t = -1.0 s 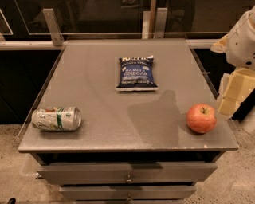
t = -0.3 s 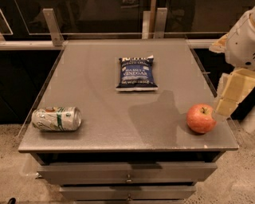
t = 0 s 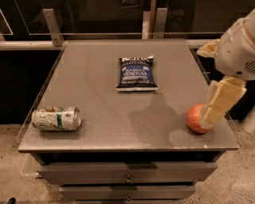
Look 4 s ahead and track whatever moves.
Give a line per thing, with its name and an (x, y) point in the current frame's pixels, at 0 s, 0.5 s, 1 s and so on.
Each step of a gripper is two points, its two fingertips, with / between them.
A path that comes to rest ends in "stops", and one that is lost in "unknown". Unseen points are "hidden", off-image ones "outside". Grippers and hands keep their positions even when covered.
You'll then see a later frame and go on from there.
robot gripper: (205, 126)/(197, 52) (164, 132)/(157, 57) (120, 134)/(113, 61) (96, 141)/(91, 70) (73, 148)/(69, 79) (56, 151)/(54, 87) (53, 145)/(53, 94) (50, 140)/(51, 100) (50, 134)/(51, 103)

